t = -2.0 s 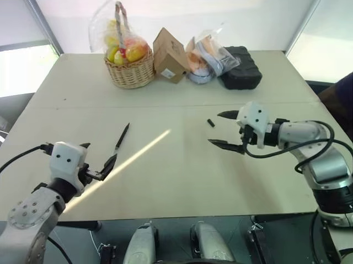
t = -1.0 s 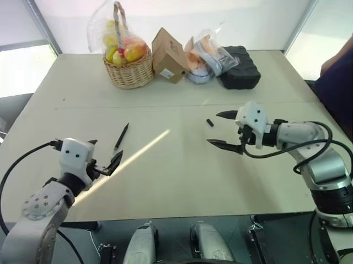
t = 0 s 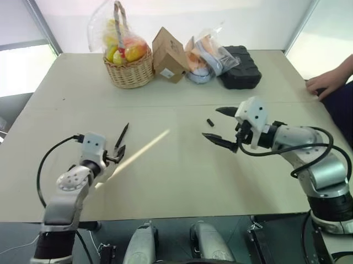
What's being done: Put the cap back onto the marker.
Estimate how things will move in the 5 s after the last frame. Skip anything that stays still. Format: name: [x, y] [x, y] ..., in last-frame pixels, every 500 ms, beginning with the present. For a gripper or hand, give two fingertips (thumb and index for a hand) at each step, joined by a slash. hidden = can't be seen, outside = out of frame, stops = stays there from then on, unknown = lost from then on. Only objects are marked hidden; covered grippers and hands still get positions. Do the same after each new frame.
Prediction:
black marker: [121, 139] [121, 139] [124, 140] [124, 140] [130, 132] [129, 132] [128, 130] [127, 131] [143, 127] [159, 125] [164, 127]
small black marker cap: [210, 123] [210, 123] [210, 123] [210, 123] [210, 123] [210, 123] [207, 122] [208, 121] [206, 117] [198, 115] [195, 120]
left gripper: [103, 141]/[125, 145] [110, 138]/[130, 141] [122, 139]/[126, 140] [122, 140]/[126, 141] [128, 132]/[132, 134] [127, 131]/[131, 135] [126, 130]/[130, 133] [126, 130]/[130, 133] [142, 126]/[145, 129] [156, 123]/[158, 127] [161, 125]/[163, 130]
right gripper: [215, 109]/[202, 133] [216, 109]/[201, 132] [216, 110]/[201, 133] [216, 109]/[200, 129] [222, 112]/[203, 122] [222, 119]/[204, 127] [218, 117]/[201, 124] [211, 119]/[207, 122] [208, 115]/[205, 118] [200, 113]/[199, 118] [196, 117]/[196, 122]
human hand: [319, 100]/[311, 93] [320, 101]/[306, 93] [316, 100]/[302, 92] [316, 100]/[303, 92] [316, 100]/[303, 92] [316, 100]/[303, 92] [313, 98]/[299, 90] stops

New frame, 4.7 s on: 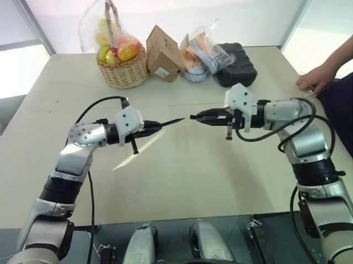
black marker: [163, 125] [164, 128] [166, 132] [166, 134] [166, 136] [165, 137] [166, 140] [167, 142] stops
small black marker cap: [195, 117] [195, 121] [195, 125] [194, 128] [193, 130] [192, 131] [193, 132] [195, 133] [200, 133] [203, 134] [199, 136]
left gripper: [160, 123]/[162, 128] [161, 126]/[163, 131] [162, 130]/[164, 135] [163, 133]/[165, 137] [163, 134]/[164, 139] [163, 135]/[164, 140] [163, 138]/[165, 143] [164, 141]/[165, 146] [165, 143]/[166, 147] stops
right gripper: [196, 114]/[196, 120] [196, 118]/[196, 124] [196, 122]/[195, 128] [196, 126]/[195, 131] [194, 127]/[194, 132] [193, 129]/[192, 134] [194, 129]/[194, 134] [196, 130]/[196, 135] [201, 130]/[201, 135] [204, 131]/[203, 136] [200, 133]/[200, 139]

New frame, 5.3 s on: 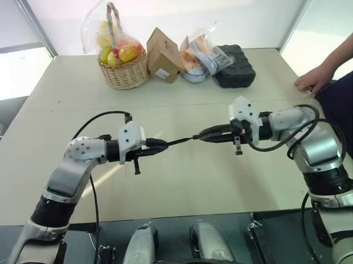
black marker: [169, 144] [169, 145] [169, 145] [169, 142] [166, 141] [167, 145] [168, 145] [170, 143] [149, 139] [115, 142] [103, 154]
small black marker cap: [198, 137] [200, 137] [198, 139] [194, 136] [193, 134] [196, 139] [196, 139] [196, 134] [170, 126] [124, 125] [108, 136]
left gripper: [167, 142]/[168, 147] [168, 143]/[169, 148] [168, 143]/[169, 148] [167, 141]/[168, 146] [164, 139]/[165, 145] [166, 144]/[167, 149] [167, 142]/[168, 148] [168, 141]/[169, 147] [148, 138]/[150, 142] [114, 143]/[117, 145] [102, 155]/[106, 155]
right gripper: [199, 134]/[199, 139] [201, 135]/[201, 140] [199, 136]/[199, 141] [196, 133]/[196, 138] [194, 130]/[195, 136] [194, 136]/[195, 143] [194, 135]/[195, 142] [198, 130]/[198, 148] [201, 113]/[196, 138] [199, 105]/[187, 126] [198, 106]/[185, 125]

